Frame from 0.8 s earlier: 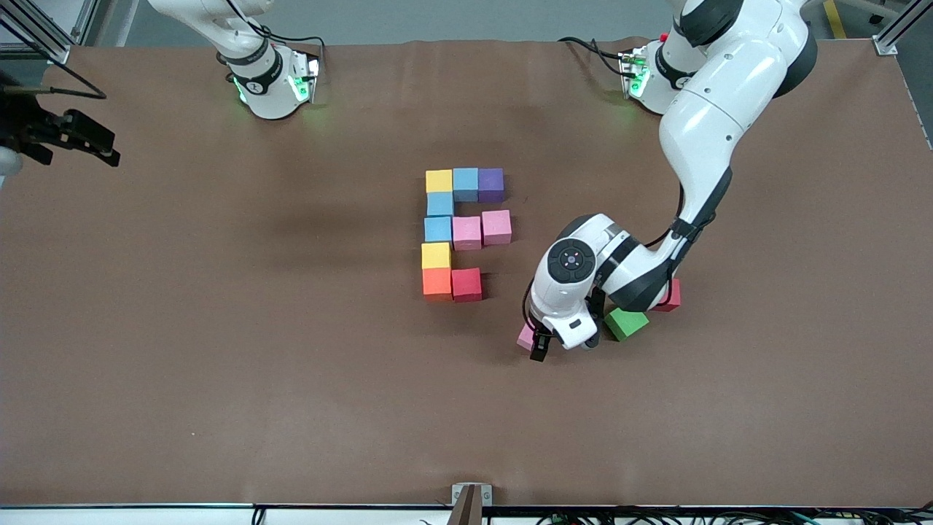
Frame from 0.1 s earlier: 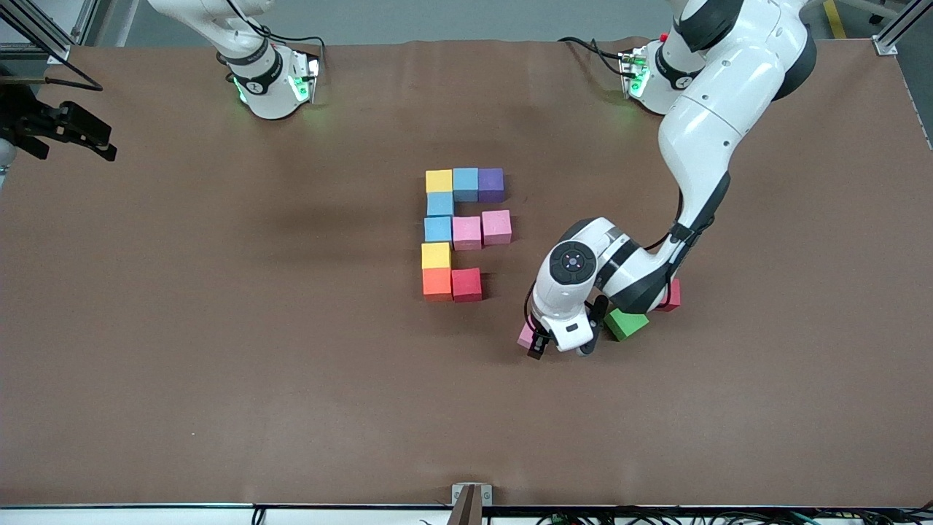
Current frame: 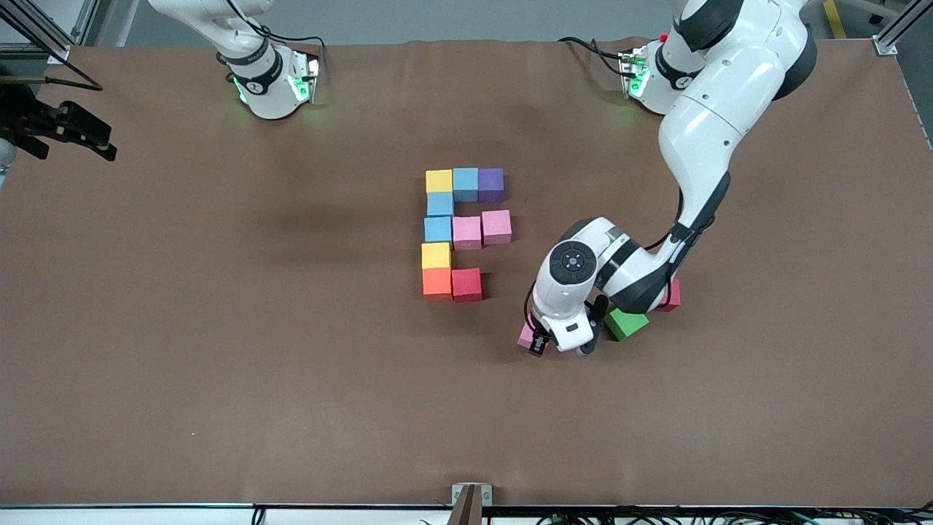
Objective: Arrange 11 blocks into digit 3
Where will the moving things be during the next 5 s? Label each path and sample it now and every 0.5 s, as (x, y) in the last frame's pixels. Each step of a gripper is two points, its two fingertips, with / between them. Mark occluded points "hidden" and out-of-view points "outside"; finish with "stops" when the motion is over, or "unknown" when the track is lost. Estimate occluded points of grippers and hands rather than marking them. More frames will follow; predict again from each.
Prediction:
pink block: (534, 337) (527, 324) (518, 302) (505, 289) (494, 284) stops
robot's left gripper: (536, 348)/(544, 325) (532, 338)/(534, 315) (525, 311)/(521, 288) (507, 294)/(503, 272) (498, 293)/(494, 271) (500, 299)/(496, 277) (499, 298)/(496, 278) (500, 305)/(497, 274) (494, 296)/(494, 260) (507, 285)/(519, 247) (555, 289)/(584, 257)
robot's right gripper: (49, 154)/(112, 155) (51, 151)/(113, 153) (44, 145)/(107, 147) (43, 141)/(104, 143) stops

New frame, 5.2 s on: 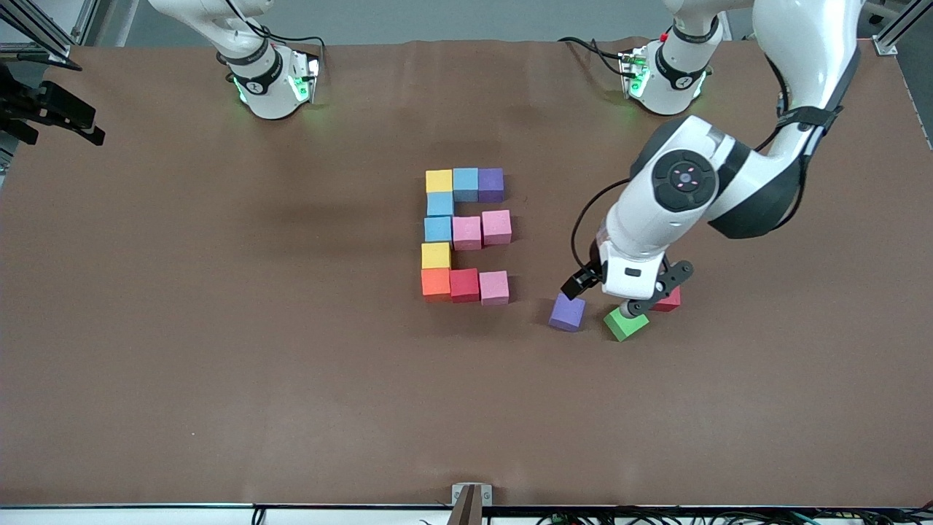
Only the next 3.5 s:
robot's left gripper: (573, 292)/(609, 266) (619, 298)/(664, 284) (691, 266)/(744, 258) (762, 227)/(819, 224) (812, 202)/(875, 201) (815, 202)/(877, 201) (827, 200)/(890, 198) (827, 187)/(892, 187)
robot's right gripper: (39, 139)/(101, 139) (41, 136)/(103, 135) (43, 134)/(105, 133) (41, 138)/(103, 138) (34, 148)/(96, 147) (29, 161)/(92, 161) (42, 160)/(103, 159) (43, 161)/(102, 161)

